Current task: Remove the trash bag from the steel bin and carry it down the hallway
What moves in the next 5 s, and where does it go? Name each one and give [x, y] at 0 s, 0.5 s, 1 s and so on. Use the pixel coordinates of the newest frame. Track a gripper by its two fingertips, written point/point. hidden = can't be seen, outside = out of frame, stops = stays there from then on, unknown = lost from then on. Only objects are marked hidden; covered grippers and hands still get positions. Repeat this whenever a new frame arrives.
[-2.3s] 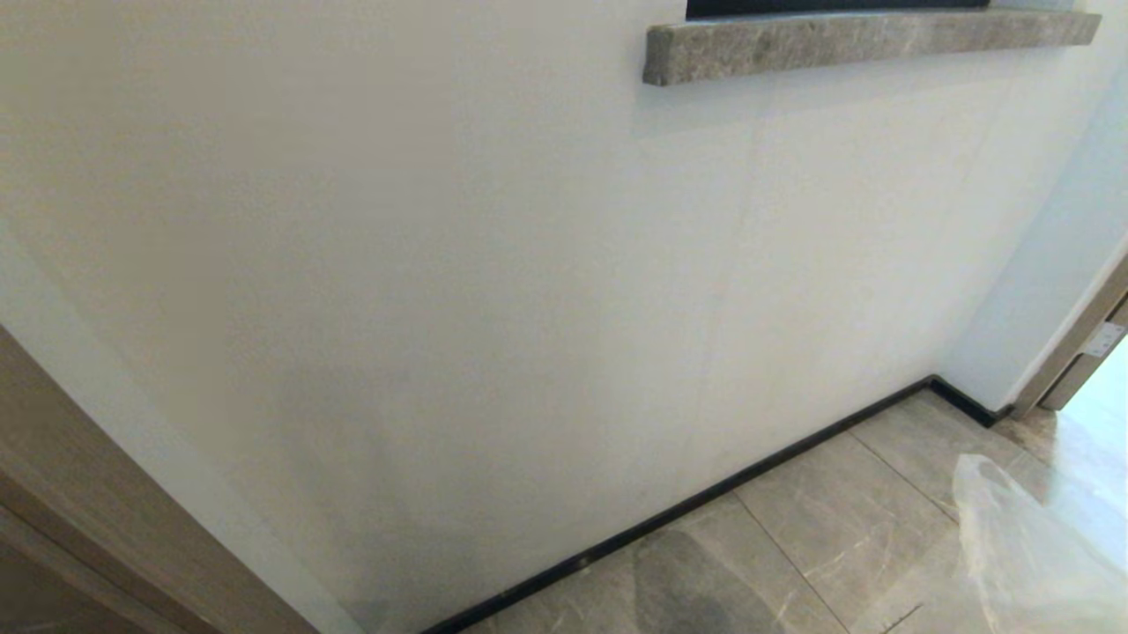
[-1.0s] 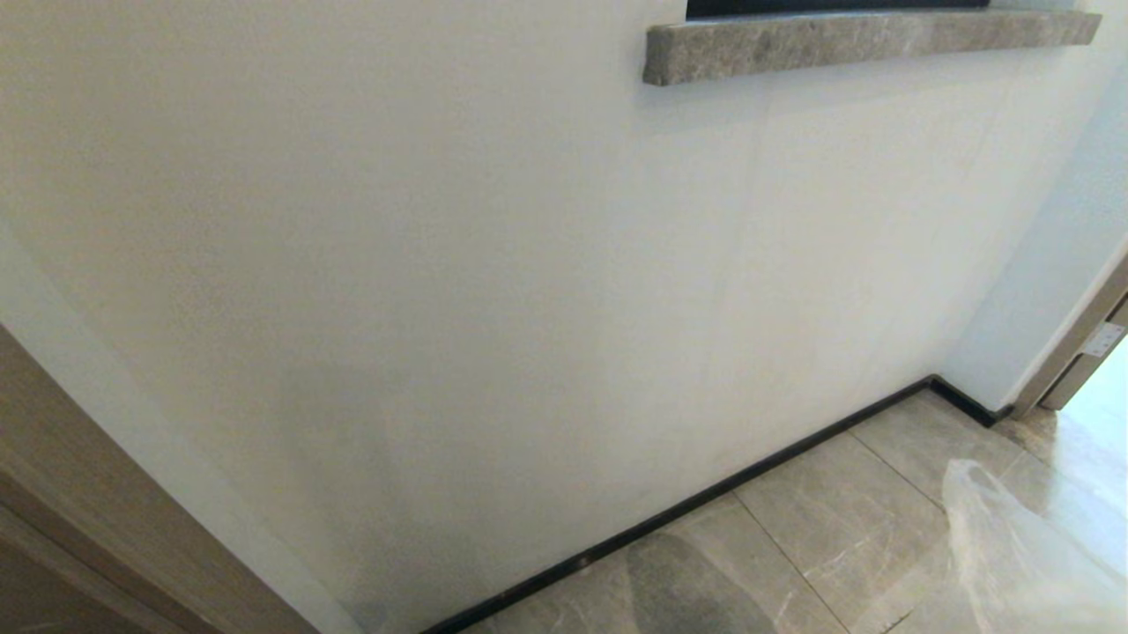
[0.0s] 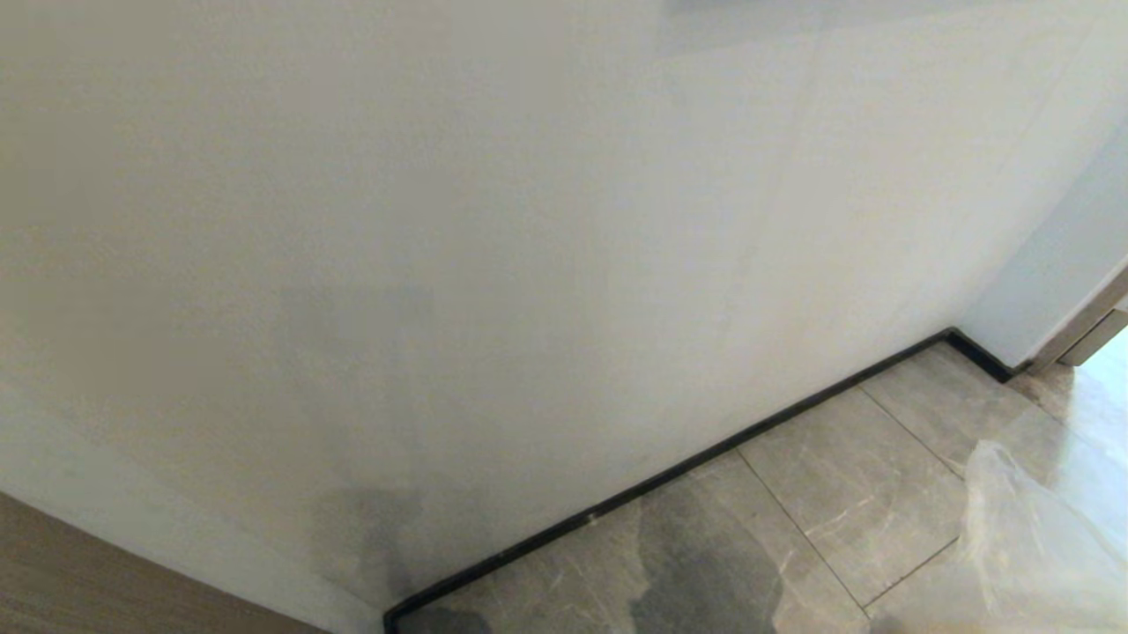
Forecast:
translucent plastic trash bag: [1043, 557] [1043, 556] [1043, 555] [1038, 559] [1036, 561] [1045, 552] [1020, 531] [936, 503] [852, 474] [803, 462] [786, 479]
robot's right gripper: outside outside outside outside outside outside outside [971, 423]/[974, 422] [838, 399]/[840, 398] [788, 397]/[790, 396] [773, 417]/[775, 416]

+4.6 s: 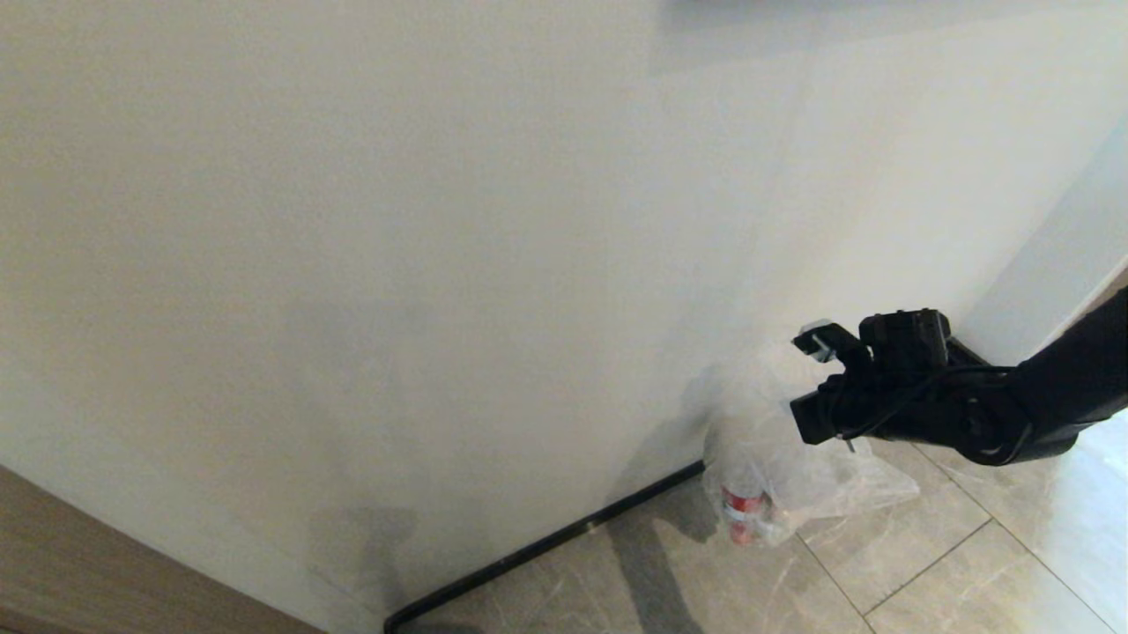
translucent plastic trash bag: [795, 460] [783, 484] [763, 495] [679, 516] stops
robot's right gripper: [785, 403]/[786, 402] [771, 420]/[772, 420] [762, 437]/[776, 430] [759, 433]/[799, 415] [827, 406]/[849, 399] [1000, 409]/[1003, 409] [1115, 620]/[1118, 620] outside stops

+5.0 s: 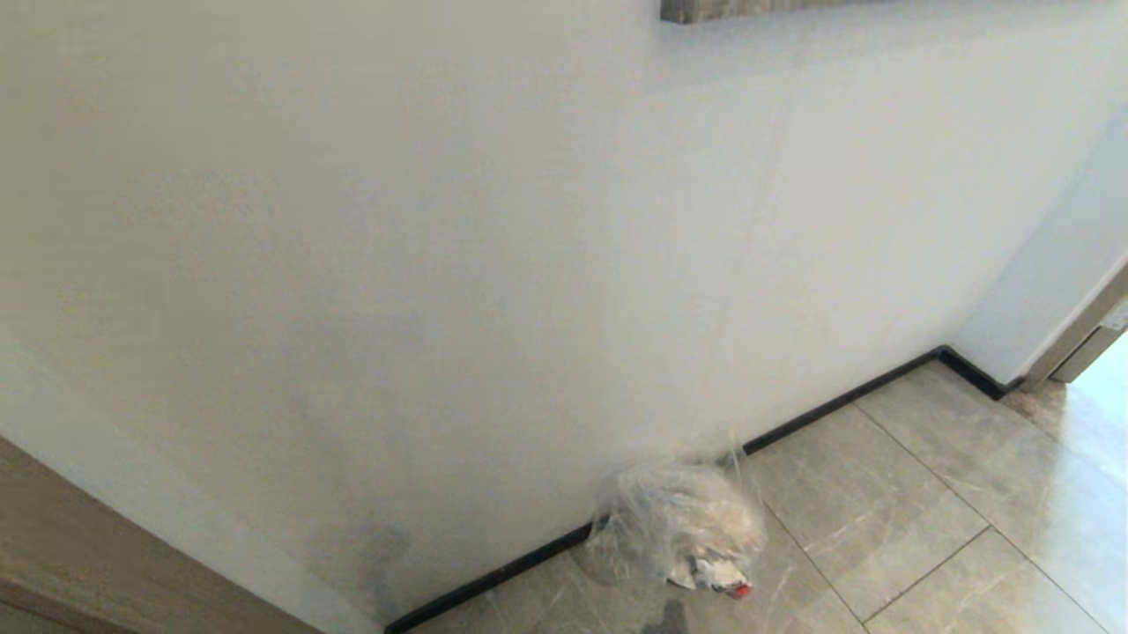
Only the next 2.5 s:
translucent plastic trash bag: [677, 525] [675, 551] [675, 578] stops

